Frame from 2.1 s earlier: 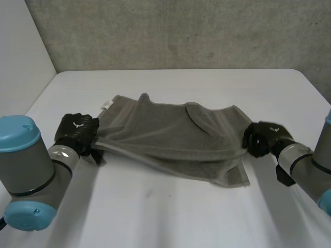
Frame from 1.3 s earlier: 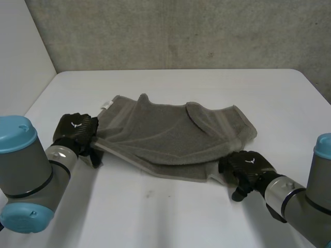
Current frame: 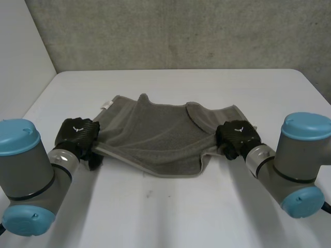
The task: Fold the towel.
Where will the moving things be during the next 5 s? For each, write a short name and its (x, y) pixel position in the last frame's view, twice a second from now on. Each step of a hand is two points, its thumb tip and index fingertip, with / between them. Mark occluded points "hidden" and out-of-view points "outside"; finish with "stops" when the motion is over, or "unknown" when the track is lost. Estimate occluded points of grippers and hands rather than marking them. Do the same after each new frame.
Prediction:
gray terry towel: (168, 135) (170, 135) (176, 137) (174, 141) (172, 146) (168, 139) (142, 101) (138, 125) (142, 138) (141, 140) (149, 147)
left five-fingered robot hand: (94, 149)/(98, 139) (97, 167)/(105, 148) (99, 171)/(105, 156) (87, 161)/(92, 150) (74, 151)/(79, 144) (84, 116)/(88, 110) (79, 56)/(85, 50) (81, 127)/(89, 119) (84, 153)/(95, 145) (77, 133)/(85, 127) (75, 134)/(82, 129)
right five-fingered robot hand: (226, 154)/(219, 146) (269, 135)/(264, 129) (295, 129)/(287, 124) (303, 133)/(295, 130) (312, 138)/(302, 136) (276, 113)/(271, 109) (273, 65)/(266, 58) (219, 121)/(196, 82) (144, 163)/(114, 137) (205, 142)/(190, 127) (228, 152)/(213, 136)

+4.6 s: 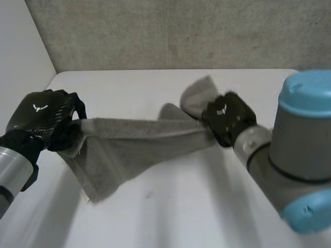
gray terry towel: (141, 140) (150, 149) (159, 157) (165, 162) (163, 161) (155, 161) (159, 160) (164, 160) (169, 160) (173, 160) (174, 161)
left five-fingered robot hand: (76, 129)/(83, 123) (75, 136)/(82, 131) (74, 142)/(81, 138) (74, 147)/(81, 143) (75, 148)/(82, 144) (77, 150)/(83, 147) (77, 152)/(84, 148) (78, 154)/(85, 150) (79, 157)/(86, 152) (80, 158)/(87, 154) (81, 159)/(88, 155)
right five-fingered robot hand: (217, 137)/(205, 125) (231, 155)/(215, 139) (244, 173)/(225, 153) (249, 181)/(229, 160) (241, 174)/(222, 156) (226, 156)/(214, 145) (232, 162)/(217, 147) (238, 167)/(221, 149) (247, 173)/(229, 150) (262, 174)/(244, 151) (269, 180)/(251, 158)

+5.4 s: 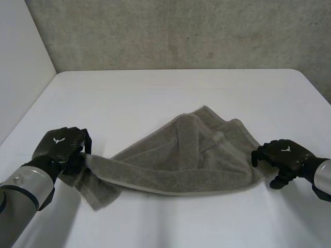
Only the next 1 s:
right five-fingered robot hand: (273, 185)/(254, 165) (261, 181)/(245, 164) (258, 152)/(250, 147)

